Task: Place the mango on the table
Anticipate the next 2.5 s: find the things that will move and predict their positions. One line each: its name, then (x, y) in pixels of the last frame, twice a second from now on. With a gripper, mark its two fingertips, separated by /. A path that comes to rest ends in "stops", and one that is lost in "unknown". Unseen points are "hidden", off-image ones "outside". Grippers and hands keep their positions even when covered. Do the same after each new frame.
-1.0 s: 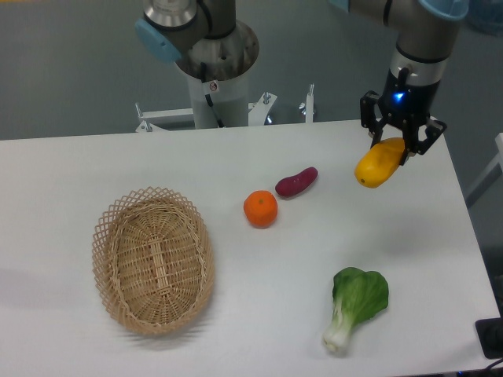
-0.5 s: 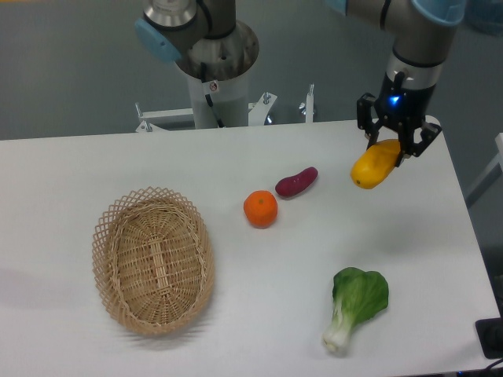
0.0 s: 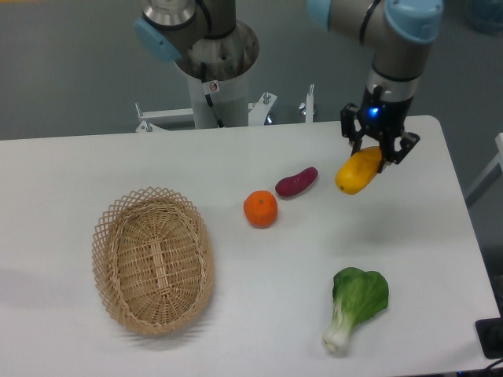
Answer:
yellow mango: (359, 170) (332, 192) (313, 220) (293, 249) (290, 257) (290, 258)
gripper: (382, 168)/(357, 154) (352, 187)/(330, 175) (326, 233)/(303, 223) (313, 249)/(291, 237) (307, 252)/(284, 238) (330, 260)/(293, 241)

